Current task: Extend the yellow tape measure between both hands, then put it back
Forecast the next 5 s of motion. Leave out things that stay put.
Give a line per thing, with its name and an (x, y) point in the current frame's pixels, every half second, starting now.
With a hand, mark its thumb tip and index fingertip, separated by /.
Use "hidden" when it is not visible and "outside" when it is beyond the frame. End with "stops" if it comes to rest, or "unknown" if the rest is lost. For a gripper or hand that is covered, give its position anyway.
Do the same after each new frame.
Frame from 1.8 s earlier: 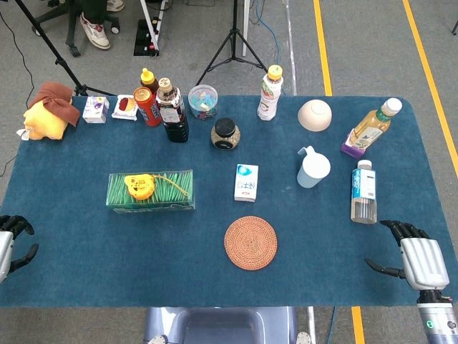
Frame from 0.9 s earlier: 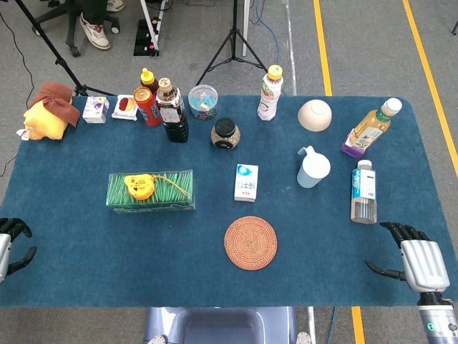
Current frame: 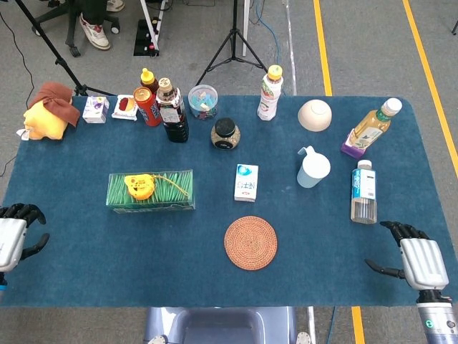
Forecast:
yellow tape measure: (140, 186) (140, 186) (140, 186) (140, 186) (140, 186) (140, 186) (140, 188) (145, 189) (147, 190) (147, 190) (151, 188)
left robot hand: (47, 234)/(44, 223) (82, 216)/(81, 204) (108, 204)/(99, 189) (131, 191)/(116, 176) (142, 185)/(129, 172) (144, 189)/(130, 176) (140, 199)/(127, 183) (135, 203)/(128, 179) (125, 204)/(128, 173) (122, 202)/(135, 169) (144, 201)/(157, 169)
right robot hand: (366, 259)/(380, 223) (366, 261)/(381, 225) (367, 260)/(382, 224) (367, 259)/(382, 223) (368, 258)/(384, 223) (367, 259)/(383, 225) (368, 261)/(384, 226) (370, 262)/(386, 227) (370, 262)/(386, 227) (371, 262)/(387, 227) (373, 263)/(390, 229)

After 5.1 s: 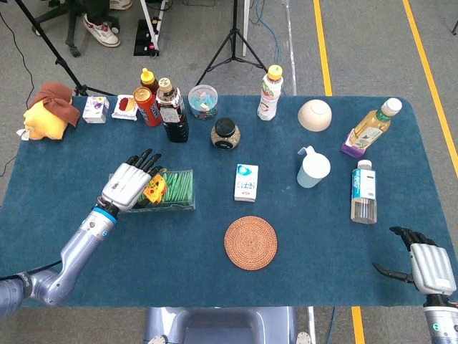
yellow tape measure: (153, 188) (156, 187) (156, 186) (155, 186) (157, 183) (165, 183) (187, 190) (207, 194) (229, 196) (252, 196) (264, 193)
left robot hand: (148, 201)/(162, 168) (153, 199)/(167, 167) (148, 201)/(164, 166) (147, 200)/(162, 170) (152, 196)/(163, 170) (160, 194)/(173, 169) (180, 202)/(196, 176) (199, 206)/(216, 180) (221, 208)/(239, 182) (243, 208)/(260, 181) (256, 206)/(270, 178)
right robot hand: (373, 263)/(389, 229) (373, 263)/(390, 229) (371, 263)/(388, 229) (372, 262)/(389, 228) (370, 261)/(388, 227) (352, 257)/(365, 219) (323, 248)/(334, 207) (299, 238)/(312, 193) (288, 226)/(305, 180) (282, 217)/(303, 173) (278, 215)/(300, 171)

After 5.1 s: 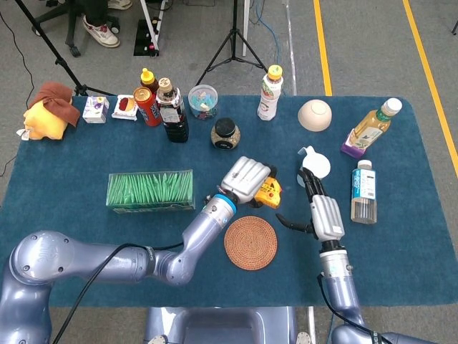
yellow tape measure: (267, 192) (272, 192) (271, 193) (269, 192) (267, 190) (264, 188) (263, 187) (263, 185) (261, 183) (254, 182) (234, 180)
left robot hand: (259, 205)/(273, 177) (265, 205)/(277, 178) (264, 207)/(275, 179) (262, 206)/(273, 177) (260, 205)/(270, 175) (257, 202)/(267, 173) (256, 200)/(266, 172) (256, 199)/(265, 170) (254, 197)/(262, 168) (247, 196)/(256, 167) (226, 194)/(236, 165)
right robot hand: (277, 214)/(299, 171) (277, 211)/(299, 170) (277, 209)/(299, 168) (279, 207)/(299, 168) (283, 205)/(299, 170) (289, 201)/(298, 172) (293, 198)/(293, 188) (297, 198)/(299, 191) (301, 197)/(303, 191) (304, 197)/(305, 191) (306, 196)/(305, 191)

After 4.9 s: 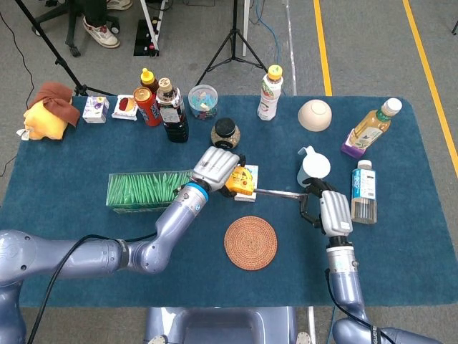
yellow tape measure: (240, 181) (216, 178) (191, 176) (166, 173) (151, 171) (152, 171) (172, 169) (200, 172) (211, 172) (209, 172) (180, 171)
left robot hand: (233, 194)/(242, 166) (208, 192)/(219, 163) (183, 190)/(195, 161) (159, 188)/(168, 158) (145, 185)/(153, 156) (145, 185)/(154, 156) (165, 184)/(174, 154) (193, 186)/(202, 157) (204, 185)/(213, 157) (201, 185)/(211, 157) (172, 184)/(182, 156)
right robot hand: (306, 196)/(305, 191) (306, 196)/(305, 191) (311, 193)/(308, 188) (325, 186)/(322, 182) (334, 183)/(329, 180) (333, 184)/(329, 180) (317, 186)/(313, 183) (295, 188)/(291, 185) (276, 196)/(285, 164) (275, 199)/(294, 152) (280, 200)/(300, 152)

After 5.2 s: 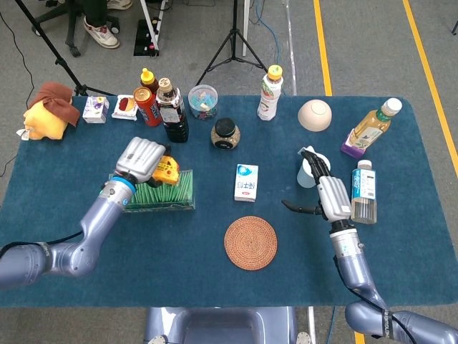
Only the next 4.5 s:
yellow tape measure: (165, 170) (137, 181) stops
left robot hand: (157, 184)/(167, 155) (130, 196)/(139, 167) (133, 200)/(142, 172) (133, 201)/(143, 168) (131, 199)/(145, 155) (122, 187)/(126, 153) (79, 189)/(72, 178) (39, 216)/(30, 209) (42, 226)/(33, 219) (50, 227)/(41, 221)
right robot hand: (282, 201)/(301, 153) (276, 204)/(295, 155) (277, 203)/(297, 154) (278, 202)/(298, 153) (278, 199)/(298, 152) (285, 198)/(301, 154) (307, 201)/(317, 167) (344, 211)/(358, 186) (352, 219)/(366, 194) (354, 221)/(371, 198)

